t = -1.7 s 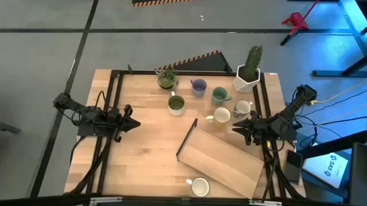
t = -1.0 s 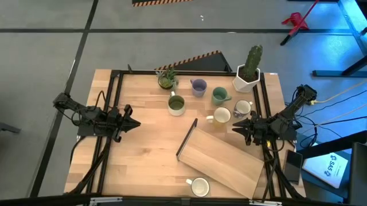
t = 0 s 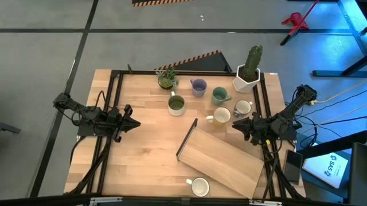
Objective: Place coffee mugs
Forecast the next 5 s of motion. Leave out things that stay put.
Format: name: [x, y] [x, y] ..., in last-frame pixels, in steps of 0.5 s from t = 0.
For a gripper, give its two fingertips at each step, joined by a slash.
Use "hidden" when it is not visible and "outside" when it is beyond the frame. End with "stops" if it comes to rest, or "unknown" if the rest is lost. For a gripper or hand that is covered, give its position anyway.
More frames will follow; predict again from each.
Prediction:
robot's left gripper: [141, 124]/[140, 125] [135, 116]/[134, 117] [118, 100]/[117, 100] [117, 101]/[116, 101] [117, 99]/[116, 99] [116, 91]/[115, 91] [111, 94]/[111, 96] [127, 105]/[123, 113] [135, 90]/[134, 96] [138, 99]/[136, 105] [132, 103]/[128, 108]
robot's right gripper: [232, 126]/[233, 124] [232, 130]/[233, 127] [240, 135]/[240, 129] [264, 114]/[263, 108] [262, 113]/[262, 107] [255, 103]/[256, 99] [260, 93]/[266, 80] [267, 86]/[274, 71] [258, 83]/[269, 71] [251, 91]/[262, 77] [250, 101]/[258, 83]

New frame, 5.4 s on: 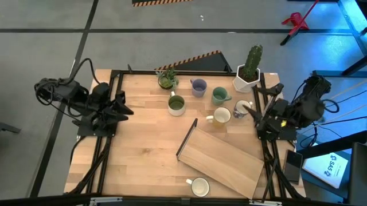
yellow mug with white handle: [221, 117] [221, 117] [221, 117] [221, 117] [221, 117] [221, 117] [221, 117] [221, 117] [220, 117] [220, 117] [225, 125]
robot's left gripper: [134, 115]/[129, 119] [130, 112]/[124, 118] [131, 115]/[124, 121] [147, 92]/[146, 96] [144, 91]/[145, 94] [143, 94]/[144, 98] stops
robot's right gripper: [241, 107]/[249, 90] [246, 123]/[248, 101] [259, 133]/[257, 105] [240, 92]/[247, 75] [242, 116]/[251, 106] [224, 126]/[225, 113] [224, 126]/[224, 116] [224, 122]/[223, 119] [223, 123]/[223, 123] [220, 122]/[220, 122] [231, 139]/[231, 139]

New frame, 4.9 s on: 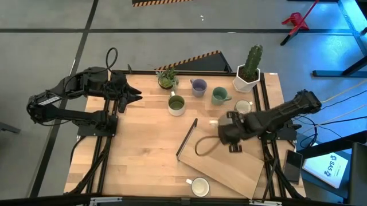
yellow mug with white handle: [225, 122] [228, 137] [213, 135] [207, 140] [205, 139] [204, 133] [202, 134] stops
robot's right gripper: [227, 134]/[227, 134] [228, 146]/[228, 146] [216, 144]/[216, 144] [211, 149]/[211, 149] [208, 149]/[208, 149] [208, 142]/[208, 142] [204, 144]/[204, 144] [204, 144]/[204, 143] [202, 145]/[202, 143] [201, 144]/[199, 136] [192, 110]/[190, 102]

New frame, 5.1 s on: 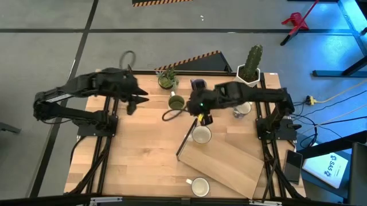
white mug with green interior: [176, 105] [176, 105] [176, 105] hidden hidden [174, 105] [173, 102] [176, 89] [193, 80] [205, 100] [216, 150]
robot's left gripper: [148, 95]/[149, 100] [150, 90]/[151, 95] [146, 88]/[148, 93] [145, 88]/[147, 93] [145, 88]/[147, 93] [145, 88]/[147, 93] [146, 91]/[147, 93] [143, 93]/[143, 93] [144, 102]/[144, 107] [148, 102]/[147, 108] [154, 114]/[154, 118]
robot's right gripper: [192, 108]/[190, 100] [183, 94]/[182, 87] [174, 105]/[173, 98] [173, 112]/[172, 105] [175, 113]/[174, 107] [177, 114]/[176, 112] [174, 111]/[174, 111] [177, 100]/[177, 100] [196, 90]/[196, 90] [208, 112]/[208, 112] [224, 163]/[224, 163]

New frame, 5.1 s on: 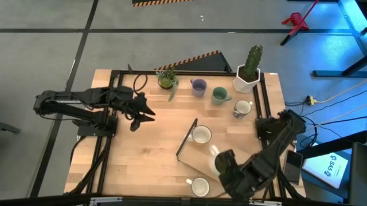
white mug with green interior: [219, 164] [216, 169] [203, 163] [199, 161] [196, 159] [194, 158] stops
robot's left gripper: [155, 115]/[155, 120] [157, 112]/[157, 117] [157, 113]/[158, 117] [157, 113]/[158, 118] [153, 112]/[152, 116] [131, 83]/[128, 89] [141, 92]/[140, 98] [142, 91]/[141, 97] [142, 92]/[141, 97] [144, 96]/[143, 101] [149, 101]/[148, 105]
robot's right gripper: [226, 173]/[226, 173] [225, 175]/[225, 175] [214, 169]/[214, 169] [208, 167]/[208, 167] [207, 166]/[207, 166] [204, 165]/[204, 164] [206, 164]/[206, 164] [204, 161]/[203, 161] [206, 166]/[200, 162] [212, 172]/[206, 165] [216, 193]/[208, 189]

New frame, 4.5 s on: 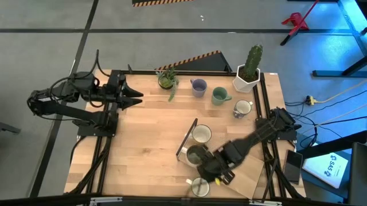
white mug with dark rim: [200, 187] [200, 187] [200, 187] [202, 187] [214, 188] [224, 176] [225, 156] [223, 150] stops
robot's left gripper: [144, 96]/[143, 101] [149, 101]/[148, 105] [149, 102]/[149, 107] [149, 101]/[149, 105] stops
robot's right gripper: [212, 172]/[206, 165] [216, 193]/[208, 189] [211, 193]/[204, 191] [208, 189]/[208, 189] [221, 200]/[220, 200] [229, 179]/[229, 179] [233, 161]/[233, 161] [228, 157]/[228, 156] [231, 154]/[231, 154] [231, 155]/[229, 153] [233, 157]/[229, 152]

